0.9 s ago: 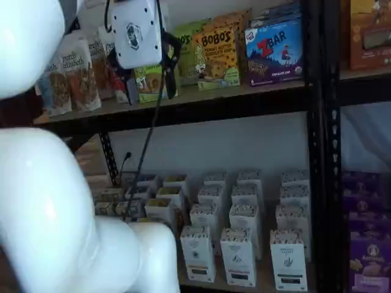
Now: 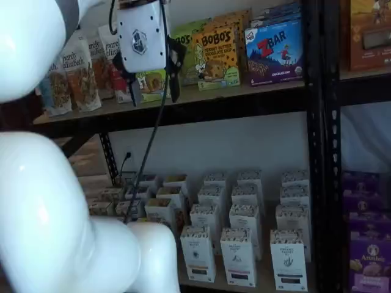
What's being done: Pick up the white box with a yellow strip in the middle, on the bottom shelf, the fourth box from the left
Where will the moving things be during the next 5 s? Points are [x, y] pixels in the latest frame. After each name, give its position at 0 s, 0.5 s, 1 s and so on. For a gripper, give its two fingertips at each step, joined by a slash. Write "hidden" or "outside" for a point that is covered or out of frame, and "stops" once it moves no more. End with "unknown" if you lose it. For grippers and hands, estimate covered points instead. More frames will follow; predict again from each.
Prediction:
gripper: [139, 96]/[174, 93] [141, 106]/[175, 106] [149, 124]/[181, 122] [155, 143]/[185, 141] [158, 160]/[187, 159] [159, 172]/[187, 171] [162, 181]/[189, 181] [164, 191]/[190, 190] [164, 200]/[189, 200] [167, 206]/[191, 206] [170, 211]/[194, 211]

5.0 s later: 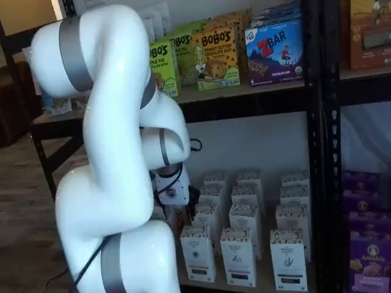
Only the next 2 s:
gripper: [170, 211]/[194, 211] [172, 212]/[195, 213] [174, 215]/[196, 215] [173, 219]/[195, 219] [175, 224]/[196, 224]

